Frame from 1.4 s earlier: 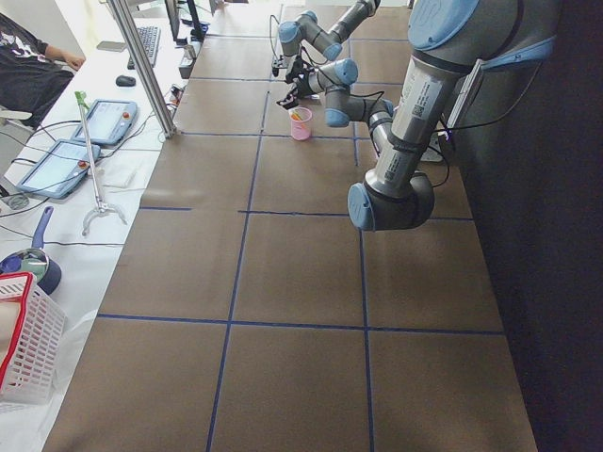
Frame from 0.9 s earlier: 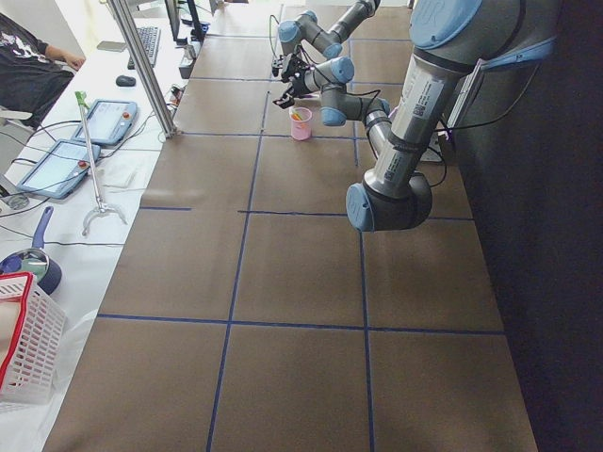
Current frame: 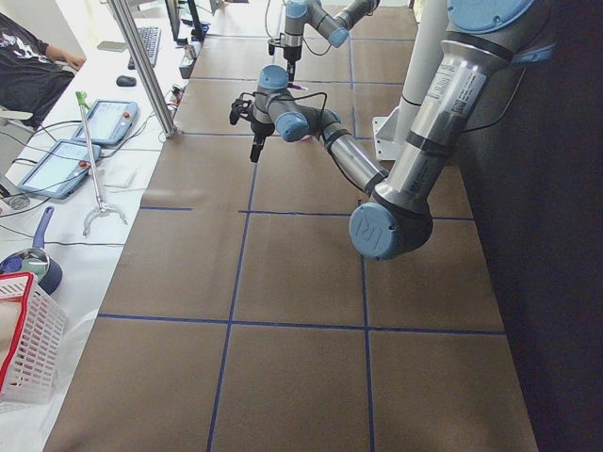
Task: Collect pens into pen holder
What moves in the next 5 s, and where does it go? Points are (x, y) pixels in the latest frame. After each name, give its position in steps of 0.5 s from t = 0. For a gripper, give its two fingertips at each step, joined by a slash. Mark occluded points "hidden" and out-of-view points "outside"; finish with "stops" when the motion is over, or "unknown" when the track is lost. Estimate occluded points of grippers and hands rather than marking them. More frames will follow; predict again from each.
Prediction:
purple pen: (295, 87) (287, 84) (281, 83) (282, 84) (286, 88) (290, 93) (294, 98) (296, 107) (298, 115) (300, 124) (300, 124)
robot's left gripper: (254, 160)/(260, 141) (232, 218)/(243, 196) (213, 294)/(229, 267) (218, 322)/(234, 293) (222, 328)/(238, 299) (222, 328)/(238, 299) (222, 328)/(238, 299) (222, 328)/(238, 299) (225, 331)/(240, 302) (238, 349)/(252, 318) (258, 352)/(271, 320)
robot's right gripper: (289, 89)/(289, 87) (278, 82)/(278, 81) (276, 84)/(276, 82) (278, 82)/(278, 80) (290, 87)/(289, 85) (289, 92)/(289, 90) (291, 97)/(291, 95) (295, 101)/(294, 98) (297, 101)/(294, 90) (279, 83)/(277, 72) (270, 67)/(269, 57)

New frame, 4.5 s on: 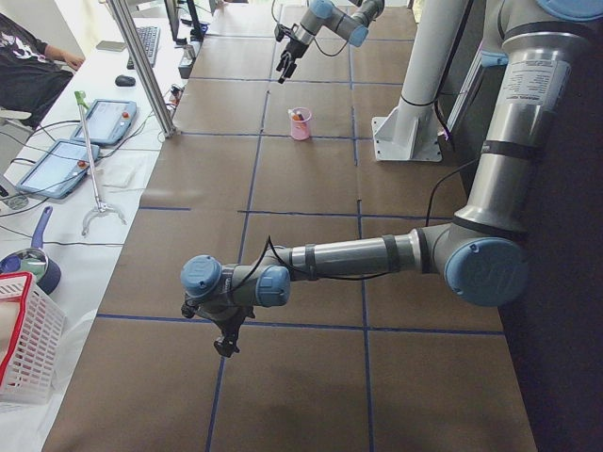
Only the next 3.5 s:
robot's left gripper: (239, 350)/(253, 319) (259, 352)/(271, 320) (267, 337)/(276, 305) (274, 333)/(282, 301) stops
robot's right gripper: (279, 82)/(277, 71) (269, 67)/(269, 57) (267, 59)/(266, 50) (268, 49)/(268, 40) (272, 25)/(271, 17) (284, 8)/(283, 2) (296, 2)/outside (304, 1)/outside

